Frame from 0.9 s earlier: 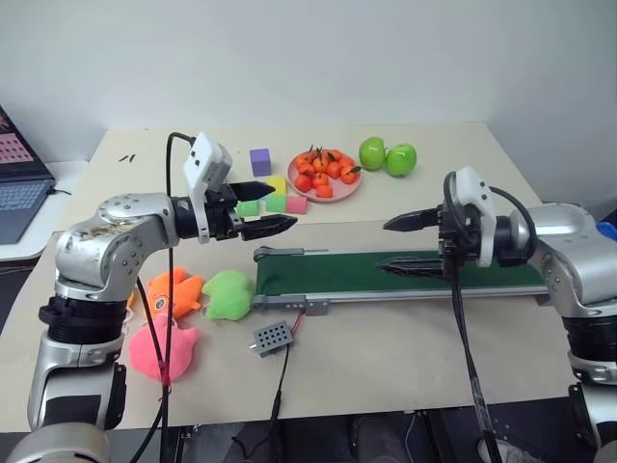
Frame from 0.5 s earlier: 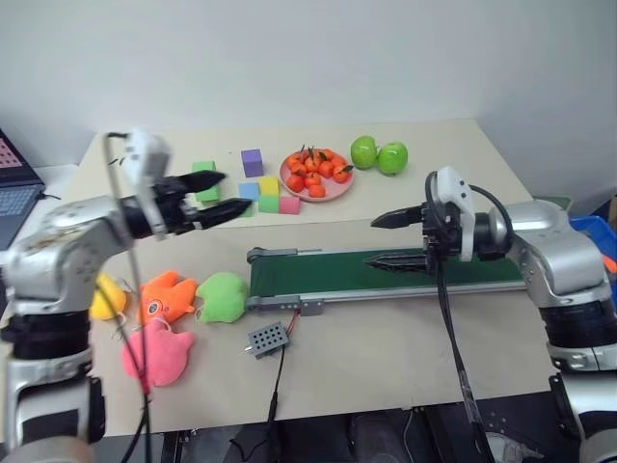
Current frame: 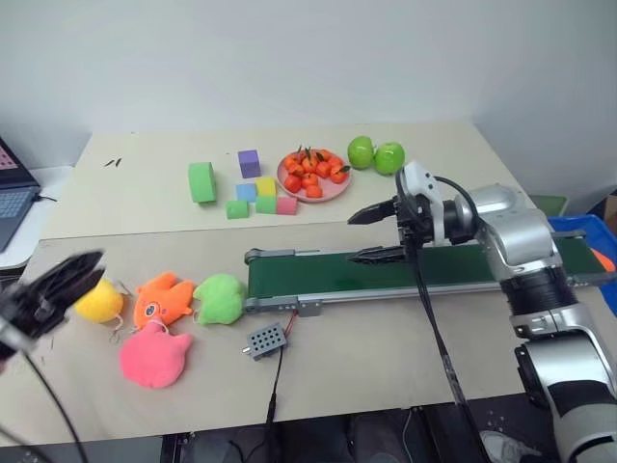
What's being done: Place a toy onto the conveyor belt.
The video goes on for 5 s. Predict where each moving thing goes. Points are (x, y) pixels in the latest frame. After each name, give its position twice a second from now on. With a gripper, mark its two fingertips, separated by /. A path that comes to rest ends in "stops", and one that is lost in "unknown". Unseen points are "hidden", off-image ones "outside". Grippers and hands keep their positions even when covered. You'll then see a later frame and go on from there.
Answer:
pink plush toy: (154, 356) (160, 347) (160, 348) (170, 343) (178, 319) (180, 217) (224, 196) (274, 228) (292, 254) (315, 269) (367, 270)
left gripper: (103, 252)/(105, 269) (69, 356)/(93, 379) (126, 351)/(141, 375) (155, 340)/(156, 369) (170, 321)/(163, 340) (172, 223)/(168, 239) (212, 200)/(213, 214) (266, 228)/(262, 243) (286, 253)/(278, 266) (283, 256)/(279, 281) (260, 221)/(272, 259)
right gripper: (347, 222)/(346, 258) (350, 229)/(349, 265) (365, 228)/(362, 264) (369, 227)/(366, 264) (368, 227)/(366, 265) (363, 229)/(362, 266) (367, 229)/(365, 266) (376, 228)/(372, 264) (384, 229)/(377, 264) (388, 230)/(380, 265) (394, 229)/(387, 265)

